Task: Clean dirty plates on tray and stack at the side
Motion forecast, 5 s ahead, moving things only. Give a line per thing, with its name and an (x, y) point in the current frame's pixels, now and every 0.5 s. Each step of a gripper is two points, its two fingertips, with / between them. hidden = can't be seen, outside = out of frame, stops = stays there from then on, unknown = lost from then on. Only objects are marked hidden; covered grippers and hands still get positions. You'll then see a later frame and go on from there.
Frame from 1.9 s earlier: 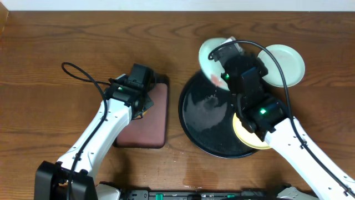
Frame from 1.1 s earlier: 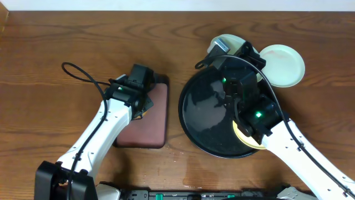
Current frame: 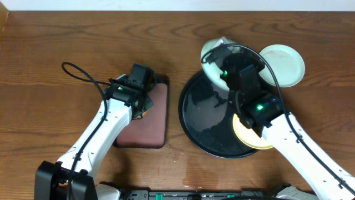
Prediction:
pale green plate: (226, 64) (272, 46) (292, 57) (283, 64) stops
yellow plate: (260, 124) (260, 124) (260, 124) (260, 124) (260, 124) (260, 124) (260, 124) (257, 122) (240, 112) (222, 102) (222, 105)
green and orange sponge: (142, 108) (142, 108) (142, 108) (142, 108) (142, 108) (142, 108) (142, 107) (144, 106) (150, 103) (156, 100) (184, 98)
robot's left gripper: (134, 107)/(135, 107) (134, 108)/(135, 107) (134, 108)/(135, 107) (134, 107)/(135, 107) (134, 109)/(135, 108) (134, 108)/(135, 107) (134, 107)/(135, 107) (135, 106)/(136, 105) (135, 105)/(136, 104) (154, 98)/(155, 98) (191, 95)/(192, 95)
robot's right gripper: (241, 54)/(241, 54) (308, 52)/(308, 52) (313, 70)/(313, 70) (310, 66)/(314, 70) (295, 74)/(304, 84) (294, 113)/(311, 130) (285, 128)/(297, 140) (280, 133)/(286, 140) (274, 127)/(274, 127) (245, 111)/(245, 111) (240, 117)/(240, 117)

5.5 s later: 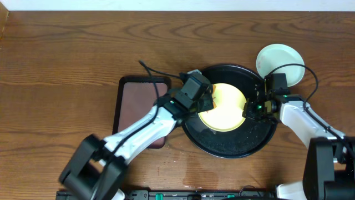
yellow plate: (222, 107) (220, 108) (218, 108) (218, 107) (218, 107) (217, 107) (217, 107) (217, 107) (217, 106) (216, 103) (221, 100)
green and orange sponge: (210, 97) (214, 102) (214, 107) (211, 96) (222, 89) (217, 91) (216, 91) (216, 98) (202, 102) (173, 99) (149, 100)
robot's left gripper: (207, 99)/(208, 99) (226, 107)/(226, 106) (201, 104)/(202, 104) (200, 89)/(200, 89) (222, 94)/(223, 94) (207, 91)/(208, 91) (197, 86)/(198, 86) (214, 106)/(215, 106) (199, 107)/(200, 107) (183, 90)/(184, 90) (126, 100)/(127, 99)
robot's right gripper: (245, 114)/(245, 114) (241, 112)/(241, 112) (240, 112)/(240, 112) (240, 112)/(240, 112) (240, 112)/(240, 112) (240, 112)/(240, 112) (239, 112)/(239, 112) (239, 112)/(239, 112) (239, 112)/(239, 112) (239, 112)/(239, 112) (242, 96)/(242, 96)

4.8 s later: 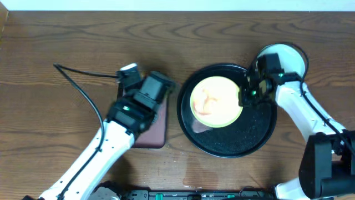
yellow plate: (216, 102) (231, 97) (242, 69) (247, 62) (235, 69) (238, 67) (244, 62) (248, 59) (248, 64) (241, 76) (235, 71)
green and orange sponge: (154, 98) (139, 106) (139, 107) stops
robot's left gripper: (134, 92)/(135, 92) (127, 108)/(128, 107) (130, 108)/(131, 108) (130, 108)/(131, 107) (130, 108)/(131, 107) (132, 109)/(133, 108) stops
robot's right gripper: (241, 101)/(241, 101) (253, 87)/(253, 87) (257, 59)/(257, 59) (260, 54)/(260, 54) (245, 66)/(245, 66) (247, 71)/(247, 71) (268, 64)/(268, 64) (263, 46)/(263, 46) (257, 48)/(257, 48) (256, 56)/(256, 56) (260, 59)/(260, 59)

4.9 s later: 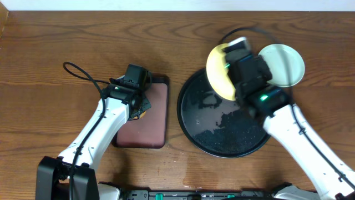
yellow plate: (229, 72) (260, 67) (285, 64) (281, 64) stops
robot's left gripper: (133, 109)/(134, 108) (133, 108)/(134, 107) (134, 107)/(134, 107) (135, 107)/(135, 107) (131, 118)/(146, 110) (121, 105)/(138, 95) (116, 114)/(138, 102) stops
robot's right gripper: (253, 61)/(253, 61) (320, 68)/(320, 68) (301, 66)/(315, 80) (291, 55)/(308, 69) (267, 74)/(291, 83) (252, 98)/(275, 96) (248, 129)/(275, 117) (247, 133)/(274, 122) (251, 131)/(280, 122) (245, 131)/(274, 119) (240, 123)/(268, 110)

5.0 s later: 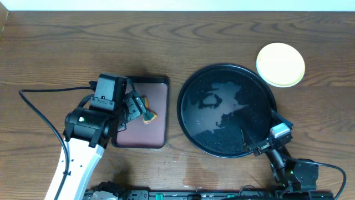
robot's left gripper: (116, 115)/(138, 102) (116, 115)/(138, 102) (116, 115)/(138, 102) (116, 115)/(138, 102) (116, 115)/(138, 102) (115, 116)/(138, 105) (112, 119)/(137, 115) (130, 118)/(151, 124) (122, 121)/(143, 125) (110, 115)/(134, 118) (106, 113)/(131, 115)
robot's right gripper: (240, 123)/(268, 110) (244, 121)/(274, 110) (252, 118)/(283, 110) (258, 115)/(289, 113) stops

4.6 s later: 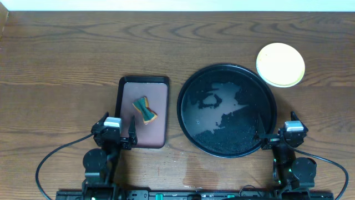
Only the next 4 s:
robot's left gripper: (109, 114)/(133, 117) (106, 113)/(130, 115) (101, 114)/(125, 113) stops

